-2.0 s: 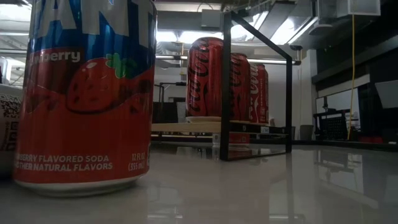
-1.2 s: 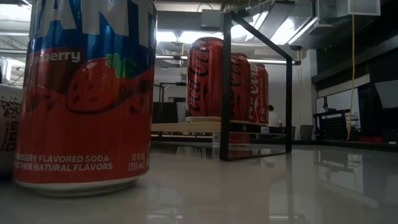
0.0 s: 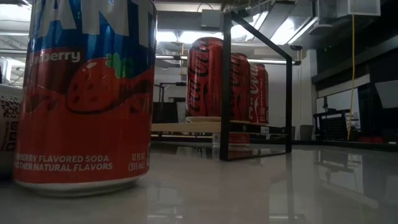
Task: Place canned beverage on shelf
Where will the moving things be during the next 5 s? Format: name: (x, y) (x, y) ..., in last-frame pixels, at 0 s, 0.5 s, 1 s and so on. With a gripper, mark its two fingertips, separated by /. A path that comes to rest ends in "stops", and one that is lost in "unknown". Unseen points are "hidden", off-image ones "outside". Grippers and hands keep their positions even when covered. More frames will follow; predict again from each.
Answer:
blue and silver Red Bull can: hidden hidden hidden hidden (354, 16) hidden (183, 9) (180, 32) (178, 53) (177, 69) (175, 78)
robot's left gripper: (142, 101)/(137, 101) (142, 101)/(137, 101) (142, 101)/(137, 101) (142, 96)/(137, 96) (139, 77)/(132, 74) (139, 69)/(132, 65) (134, 74)/(129, 72) (137, 75)/(134, 73) (150, 73)/(152, 72) (158, 91)/(159, 92) (157, 106)/(158, 109)
robot's right gripper: outside outside outside (397, 23)/(380, 43) outside outside outside (181, 13)/(182, 25) (180, 26)/(182, 36) (178, 44)/(180, 52) (177, 56)/(178, 62)

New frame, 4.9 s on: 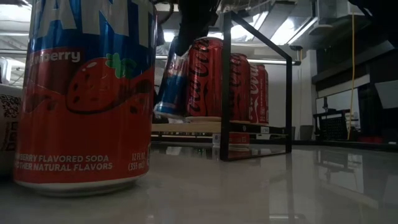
robot's left gripper: (157, 104)/(158, 108) (158, 104)/(160, 108) (158, 104)/(160, 108) (158, 103)/(160, 107) (159, 103)/(161, 107) (158, 103)/(161, 107) (158, 101)/(161, 105) (157, 88)/(160, 89) (155, 78)/(157, 78) (163, 73)/(166, 72) (159, 69)/(161, 67)
robot's right gripper: (177, 53)/(179, 60) (176, 58)/(178, 64) (177, 58)/(178, 64) (177, 59)/(179, 64) (177, 59)/(179, 65) (176, 58)/(179, 65) (176, 58)/(179, 66) (178, 51)/(181, 59) (195, 38)/(195, 48) (198, 35)/(198, 45) (202, 34)/(202, 42)

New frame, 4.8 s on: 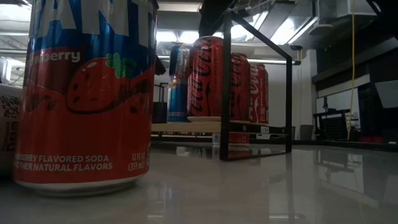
robot's left gripper: (160, 75)/(163, 74) (150, 52)/(151, 48) (138, 23)/(138, 16) (138, 27)/(140, 21) (138, 31)/(141, 26) stops
robot's right gripper: (200, 35)/(199, 45) (218, 35)/(216, 41) (224, 45)/(227, 49) (218, 58)/(219, 63) (215, 81)/(217, 84) (220, 97)/(220, 98) (221, 98)/(220, 98) (221, 98)/(220, 98) (223, 98)/(222, 97) (218, 76)/(219, 77) (211, 66)/(214, 69)

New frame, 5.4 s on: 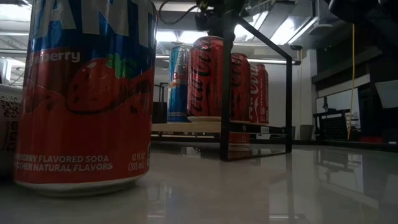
robot's left gripper: (138, 31)/(141, 26) (138, 31)/(141, 26) (140, 36)/(143, 32) (154, 63)/(158, 62) (172, 88)/(176, 86) (175, 109)/(179, 109) (177, 111)/(182, 111) (177, 111)/(182, 111) (178, 102)/(182, 102) (178, 100)/(182, 100) (180, 99)/(184, 98)
robot's right gripper: (210, 62)/(213, 65) (209, 43)/(213, 49) (207, 40)/(210, 47) (204, 47)/(207, 54) (203, 58)/(206, 64) (201, 68)/(205, 72) stops

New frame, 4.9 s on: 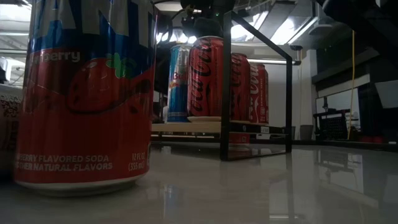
robot's left gripper: (179, 100)/(183, 99) (184, 93)/(189, 92) (183, 93)/(187, 93) (181, 96)/(185, 95) (183, 96)/(187, 95) (185, 94)/(189, 93) (184, 93)/(189, 92) (183, 93)/(187, 93) (175, 78)/(179, 76) (152, 57)/(153, 51) (145, 41)/(146, 32)
robot's right gripper: (199, 69)/(205, 75) (200, 69)/(205, 75) (203, 69)/(208, 75) (208, 57)/(212, 63) (221, 68)/(227, 69) (214, 73)/(220, 76) (214, 73)/(220, 76) (215, 71)/(221, 77) (215, 70)/(220, 74) stops

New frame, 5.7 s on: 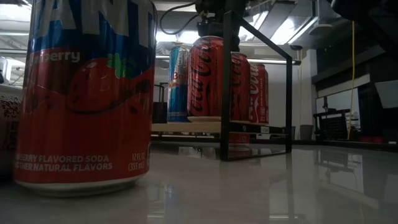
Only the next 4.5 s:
robot's left gripper: (144, 41)/(145, 26) (145, 40)/(142, 16) (142, 28)/outside (113, 17)/outside (31, 19)/outside outside outside outside outside outside

